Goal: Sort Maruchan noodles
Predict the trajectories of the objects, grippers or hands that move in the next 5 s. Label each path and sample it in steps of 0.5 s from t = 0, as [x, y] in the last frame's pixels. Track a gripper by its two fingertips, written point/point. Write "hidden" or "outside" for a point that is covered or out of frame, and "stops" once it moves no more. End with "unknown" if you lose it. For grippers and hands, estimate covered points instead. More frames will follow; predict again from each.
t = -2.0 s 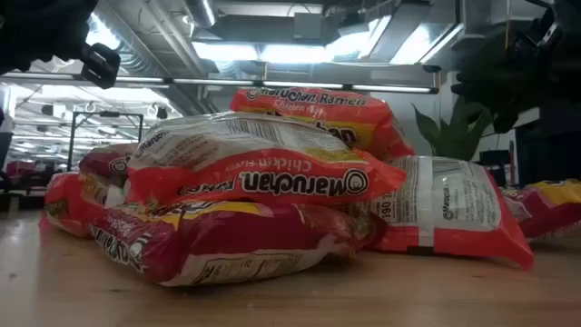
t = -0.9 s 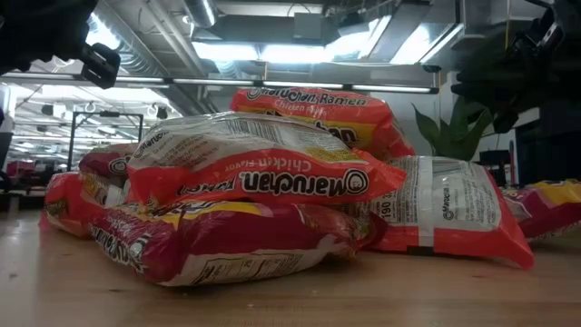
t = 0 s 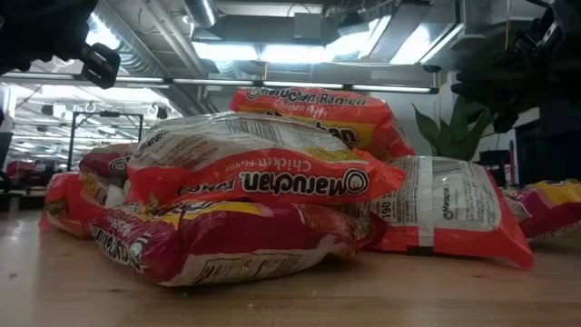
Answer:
robot's left gripper: outside outside [106, 4]/[106, 4] outside outside outside outside [271, 46]/[268, 35] [281, 62]/[285, 38] [277, 74]/[287, 49] [270, 92]/[287, 66]
robot's right gripper: [456, 80]/[452, 89] [455, 75]/[452, 85] [455, 75]/[452, 85] [454, 76]/[451, 86] [454, 73]/[451, 84] [452, 73]/[450, 84] [450, 80]/[448, 97] [451, 78]/[448, 103] [453, 76]/[449, 103] [455, 28]/[439, 49] [439, 116]/[412, 125]

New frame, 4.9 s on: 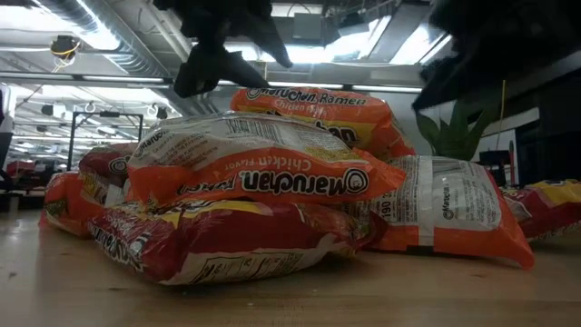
orange chicken ramen packet: [321, 127] [321, 127] [340, 132] [347, 134] [348, 139] [346, 143] [347, 133] [338, 126] [341, 117] [338, 130] [345, 128]
orange chicken ramen packet: [258, 162] [258, 162] [259, 164] [260, 165] [253, 165] [248, 164] [247, 164] [247, 164] [244, 164] [243, 164] [233, 163]
dark red ramen packet: [229, 240] [229, 240] [231, 240] [231, 240] [226, 241] [222, 242] [221, 242] [221, 242] [217, 242] [216, 243] [196, 246]
orange ramen packet with white label: [436, 209] [436, 209] [447, 210] [452, 210] [455, 210] [449, 209] [446, 205] [441, 192] [446, 189] [444, 188] [446, 170]
robot's left gripper: [272, 92]/[287, 67] [251, 111]/[269, 87] [269, 140]/[289, 115] [291, 130]/[312, 103] [286, 147]/[307, 120] [290, 142]/[311, 115] [305, 124]/[325, 92] [310, 127]/[330, 99] [322, 112]/[344, 68] [293, 140]/[330, 84] [299, 151]/[340, 94]
robot's right gripper: [438, 104]/[415, 114] [422, 113]/[397, 112] [431, 110]/[402, 110] [446, 140]/[408, 134] [435, 148]/[397, 139] [416, 173]/[380, 155] [407, 170]/[375, 151] [390, 142]/[360, 127] [391, 143]/[361, 128] [384, 141]/[358, 125] [378, 129]/[351, 113]

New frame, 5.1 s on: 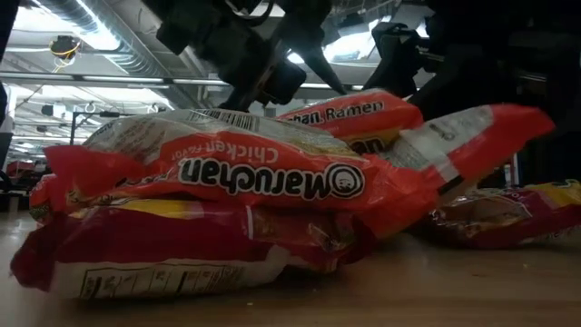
orange chicken ramen packet: [347, 127] [340, 126] [339, 125] [347, 125] [352, 119] [328, 71] [289, 7] hidden hidden hidden hidden
orange ramen packet with white label: [447, 166] [435, 166] [429, 166] [431, 168] [445, 174] [456, 179] stops
robot's left gripper: [301, 148]/[342, 92] [318, 133]/[346, 93] [326, 125]/[339, 107] [336, 115]/[336, 115] [343, 96]/[343, 96] [327, 43]/[327, 43] outside outside outside stops
robot's right gripper: [378, 130]/[352, 114] [377, 130]/[351, 114] [374, 133]/[351, 115] [389, 139]/[371, 126] [409, 133]/[395, 127] [427, 148]/[413, 144] stops

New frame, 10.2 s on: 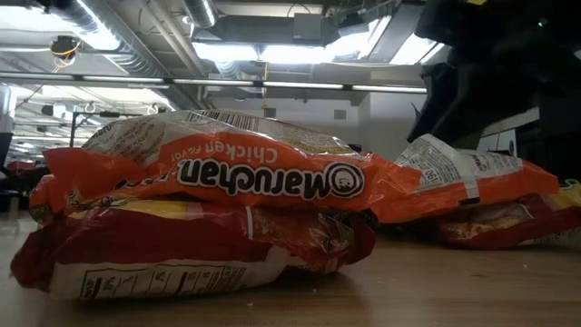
orange chicken ramen packet: [231, 163] [231, 163] [231, 163] [231, 163] [231, 163] [231, 163] [231, 163] [232, 163] [233, 164] [226, 162] [218, 152]
orange ramen packet with white label: [456, 180] [447, 188] [438, 200] [438, 200] [438, 200] [438, 200] [438, 200] [438, 200] [430, 203] [414, 205] [409, 200]
robot's left gripper: outside [150, 16]/outside [224, 4]/outside [153, 10]/outside [120, 73]/[143, 21] [112, 90]/[137, 10] [96, 123]/[123, 54] [107, 189]/[157, 122] [129, 179]/[184, 102] [145, 166]/[200, 83] [155, 151]/[208, 60]
robot's right gripper: [426, 148]/[412, 144] [416, 137]/[414, 157] [447, 101]/[444, 131] [379, 48]/[395, 107] [333, 86]/[359, 146] [334, 97]/[360, 155] [333, 96]/[359, 154] [328, 96]/[354, 152] [321, 106]/[348, 156] [296, 107]/[326, 164] [253, 57]/[280, 121]

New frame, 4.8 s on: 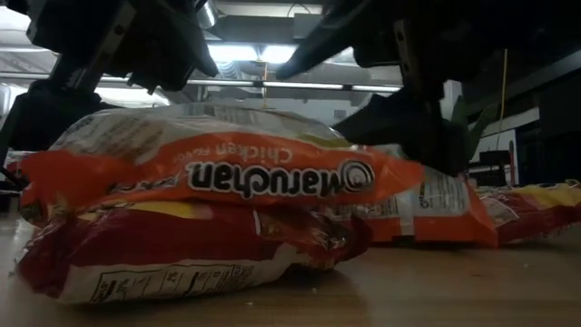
orange chicken ramen packet: [216, 158] [220, 143] [229, 141] [231, 138] [228, 137] [212, 84] hidden hidden hidden hidden hidden
robot's left gripper: [153, 159]/[208, 74] [158, 146]/[209, 50] [178, 138]/[217, 63] [187, 135]/[208, 98] [192, 114]/[194, 110] [185, 17]/[185, 16] outside outside stops
robot's right gripper: [276, 78]/[304, 142] [235, 55]/[261, 113] [227, 48]/[252, 107] [219, 28]/[242, 90] [220, 30]/[242, 92] [254, 28]/[269, 90] [318, 24]/[327, 67] [319, 37]/[329, 76] [314, 51]/[327, 85] [315, 70]/[329, 102] [313, 73]/[327, 102]

